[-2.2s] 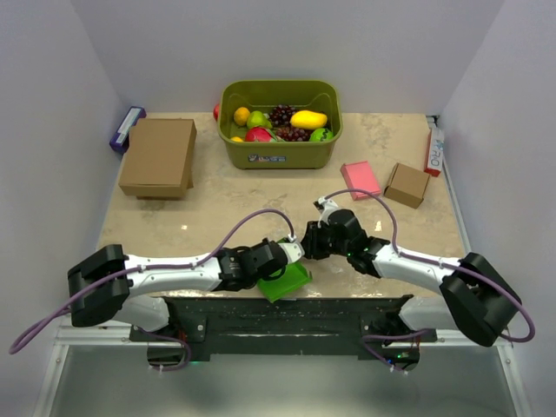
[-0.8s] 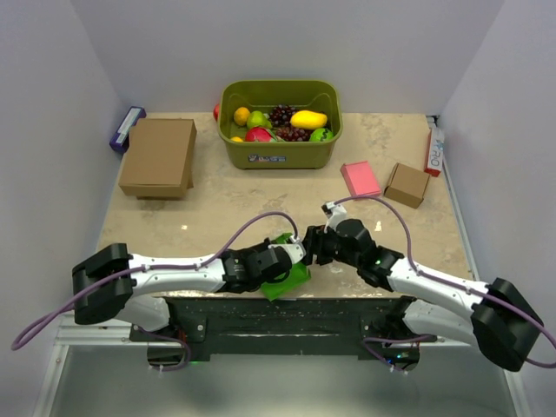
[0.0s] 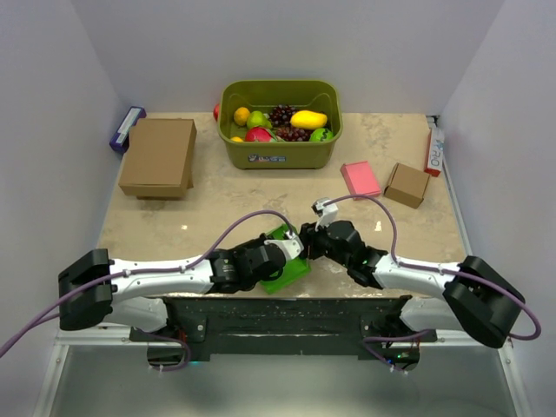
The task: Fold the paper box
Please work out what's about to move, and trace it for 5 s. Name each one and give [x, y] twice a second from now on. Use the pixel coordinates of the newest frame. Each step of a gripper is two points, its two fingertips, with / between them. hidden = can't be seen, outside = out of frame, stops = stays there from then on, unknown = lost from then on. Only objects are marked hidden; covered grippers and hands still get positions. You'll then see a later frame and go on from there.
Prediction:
green paper box: [283, 260] [280, 256] [278, 257] [276, 258] [275, 257] [274, 256] [274, 255] [276, 250] [279, 251] [280, 254] [281, 258]
robot's left gripper: [253, 241]/[253, 241] [249, 238]/[249, 238] [249, 238]/[249, 238] [246, 236]/[246, 236] [242, 231]/[242, 231] [241, 231]/[241, 231] [241, 231]/[241, 231] [242, 231]/[242, 231] [244, 233]/[244, 233] [247, 235]/[247, 235] [249, 237]/[249, 237]
robot's right gripper: [290, 243]/[300, 238] [291, 253]/[305, 248] [293, 258]/[294, 258] [291, 261]/[291, 261] [291, 257]/[291, 257] [291, 256]/[291, 256] [291, 256]/[291, 256] [292, 249]/[298, 257] [305, 229]/[313, 232] [297, 225]/[302, 225] [291, 231]/[295, 230]

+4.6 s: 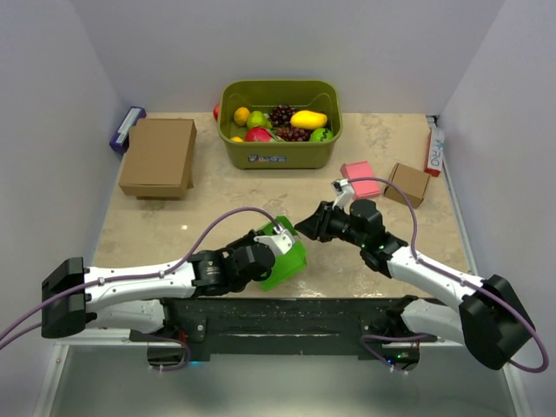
green paper box: [281, 255] [281, 259] [282, 266] [283, 270] [283, 273] [285, 274] [285, 274] stops
robot's left gripper: [248, 236]/[248, 236] [250, 239]/[250, 239] [252, 243]/[252, 243] [254, 245]/[254, 245] [257, 250]/[257, 250] [259, 254]/[259, 254] stops
robot's right gripper: [295, 226]/[299, 225] [290, 233]/[294, 232] [287, 238]/[292, 235] [287, 243]/[292, 240] [286, 249]/[290, 244] [284, 254]/[288, 251] [284, 256]/[288, 253] [284, 259]/[289, 256] [286, 257]/[288, 256] stops

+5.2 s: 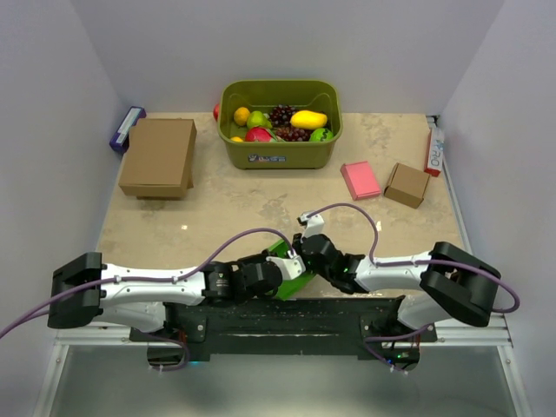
green paper box: [288, 270] [287, 267] [286, 264] [285, 262] [283, 262] [280, 263] [279, 261] stops
robot's left gripper: [260, 256]/[260, 256] [258, 254]/[258, 254] [255, 247]/[255, 247] [261, 254]/[265, 257] [259, 244]/[277, 254] [245, 248]/[259, 254] [246, 261]/[258, 267] [242, 248]/[266, 257] [236, 197]/[263, 211] [222, 186]/[246, 201] [222, 193]/[246, 208]
robot's right gripper: [288, 252]/[289, 251] [286, 251]/[290, 250] [294, 247]/[313, 245] [308, 232]/[330, 235] [319, 236]/[340, 241] [305, 259]/[321, 261] [274, 241]/[289, 242] [268, 203]/[286, 203] [277, 225]/[293, 218] [269, 253]/[283, 243] [271, 241]/[274, 238]

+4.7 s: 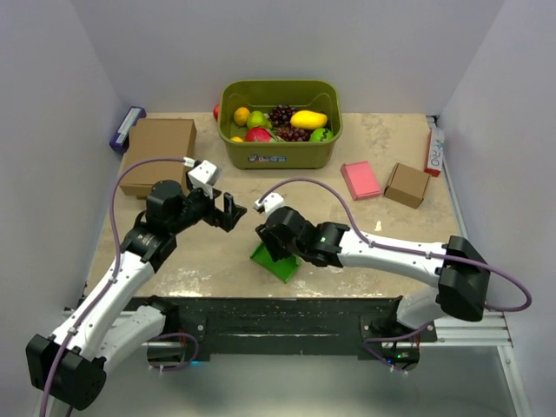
green paper box: [276, 259] [276, 260] [273, 245] [270, 232] [268, 238] [268, 238] [268, 238] [268, 238] [268, 238] [268, 235] [267, 231]
robot's left gripper: [222, 193]/[246, 208] [223, 193]/[246, 209] [231, 196]/[250, 217] [230, 198]/[249, 219] [227, 199]/[247, 217] [227, 210]/[249, 225] [232, 218]/[249, 231] [235, 220]/[251, 232] [228, 212]/[248, 220] [222, 219]/[243, 225] [233, 215]/[250, 225]
robot's right gripper: [269, 246]/[280, 238] [275, 237]/[275, 237] [265, 214]/[265, 214] [261, 223]/[264, 203] [267, 196]/[285, 170] [289, 228]/[307, 216] [284, 239]/[301, 232] [285, 242]/[298, 237] [284, 236]/[293, 233] [285, 231]/[291, 229] [289, 226]/[290, 225]

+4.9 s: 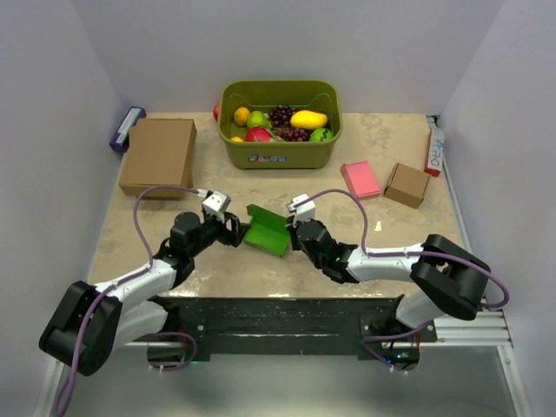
green paper box: [268, 230] [265, 235] [263, 239] [264, 240] [265, 241] [266, 240] [272, 239] [272, 229] [271, 229] [271, 229] [269, 215]
robot's left gripper: [233, 214]/[250, 224] [231, 212]/[250, 224] [230, 210]/[250, 223] [239, 216]/[250, 226] [243, 221]/[248, 225] [247, 224]/[248, 225] [251, 225]/[251, 225] [247, 222]/[247, 222] [246, 221]/[246, 221] [246, 222]/[246, 222] [248, 203]/[248, 203]
robot's right gripper: [288, 226]/[290, 225] [289, 226]/[289, 226] [285, 234]/[285, 234] [286, 234]/[286, 234] [286, 234]/[286, 234] [287, 233]/[287, 233] [288, 230]/[292, 226] [290, 227]/[302, 218] [291, 215]/[303, 207] [290, 216]/[292, 215] [289, 203]/[289, 203]

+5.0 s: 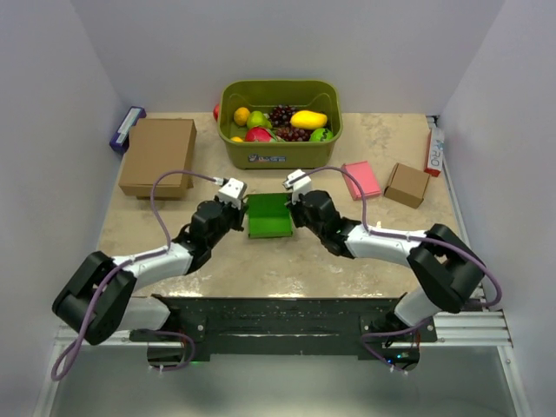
green paper box: [269, 215] [269, 215] [269, 215] [270, 218] [274, 222] [277, 226] [278, 228] [278, 228] [277, 232] [276, 241] [278, 250]
robot's left gripper: [248, 205]/[248, 205] [252, 194]/[252, 194] [255, 198]/[255, 198] [257, 210]/[257, 210] [260, 222]/[260, 222] [259, 224]/[262, 224] [245, 229]/[261, 234] [238, 223]/[256, 228] [254, 210]/[270, 214] [255, 222]/[268, 225] [247, 235]/[262, 239]
robot's right gripper: [289, 205]/[289, 205] [290, 195]/[290, 195] [292, 202]/[292, 202] [294, 210]/[294, 210] [288, 223]/[304, 222] [290, 236]/[313, 232] [275, 218]/[300, 213] [272, 216]/[292, 213] [272, 221]/[290, 218] [271, 225]/[289, 223] [274, 230]/[292, 228]

